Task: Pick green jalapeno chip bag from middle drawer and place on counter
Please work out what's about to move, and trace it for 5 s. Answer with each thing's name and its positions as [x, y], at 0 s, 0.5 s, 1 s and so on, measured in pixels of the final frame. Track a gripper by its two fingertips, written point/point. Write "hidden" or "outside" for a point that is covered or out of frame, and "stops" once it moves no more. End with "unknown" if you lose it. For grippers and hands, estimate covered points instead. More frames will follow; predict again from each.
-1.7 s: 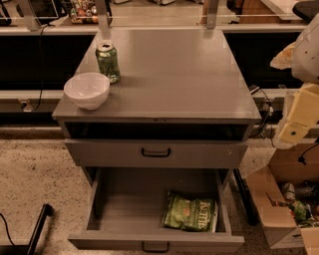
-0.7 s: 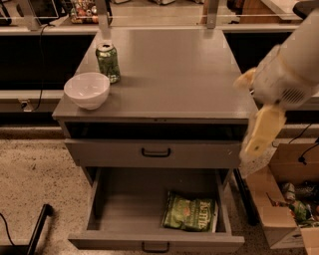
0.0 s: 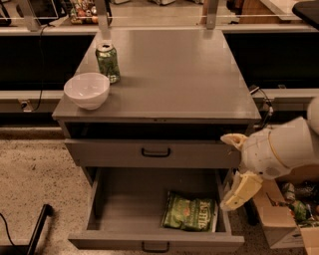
robot gripper: [222, 138]/[223, 208] [224, 141]/[221, 207] [223, 153]/[219, 216] [221, 164]/[217, 226] [218, 169]/[217, 229] [216, 178]/[216, 234] [212, 187]/[213, 233] [207, 192]/[208, 230] [206, 191]/[208, 225] [208, 192]/[209, 224] [207, 195]/[208, 225]

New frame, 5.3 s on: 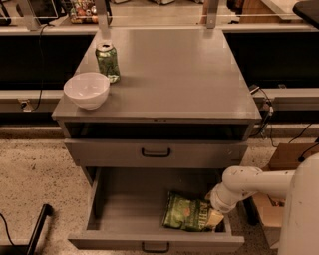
robot gripper: [206, 197]/[206, 227] [203, 205]/[203, 219] [202, 208]/[202, 214] [202, 207]/[202, 212] [201, 206]/[202, 210] [201, 201]/[203, 216] [202, 183]/[202, 229] [201, 186]/[202, 228] [200, 197]/[201, 221] [200, 204]/[200, 213] [200, 204]/[201, 210]

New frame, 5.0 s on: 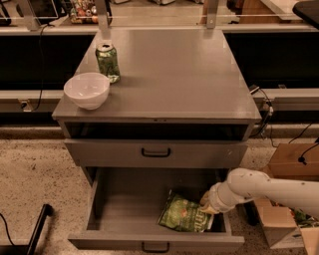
green jalapeno chip bag: [186, 213] [200, 213] [211, 210] [221, 204] [229, 192] [239, 162] [247, 127] [241, 99] [235, 90] [215, 80] [198, 70]
robot gripper: [200, 204]/[201, 210] [207, 201]/[207, 209] [215, 194]/[216, 203] [224, 183]/[226, 193] [234, 170]/[234, 179] [243, 136]/[243, 146] [250, 96]/[251, 106] [243, 66]/[243, 76] [239, 56]/[240, 66] [219, 45]/[220, 55] [203, 38]/[204, 47]

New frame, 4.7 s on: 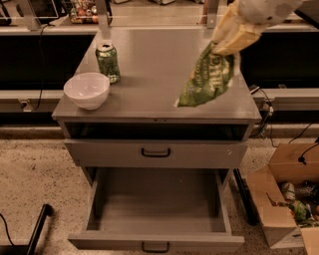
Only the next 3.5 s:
green jalapeno chip bag: [209, 77] [193, 67] [176, 56] [170, 50] [168, 45] [169, 43] [169, 46] [177, 62]
robot gripper: [213, 41]/[214, 51] [199, 36]/[199, 44] [184, 30]/[184, 37] [181, 26]/[180, 32] [180, 23]/[179, 29] [180, 22]/[179, 27] [178, 22]/[177, 27] [185, 14]/[172, 37]

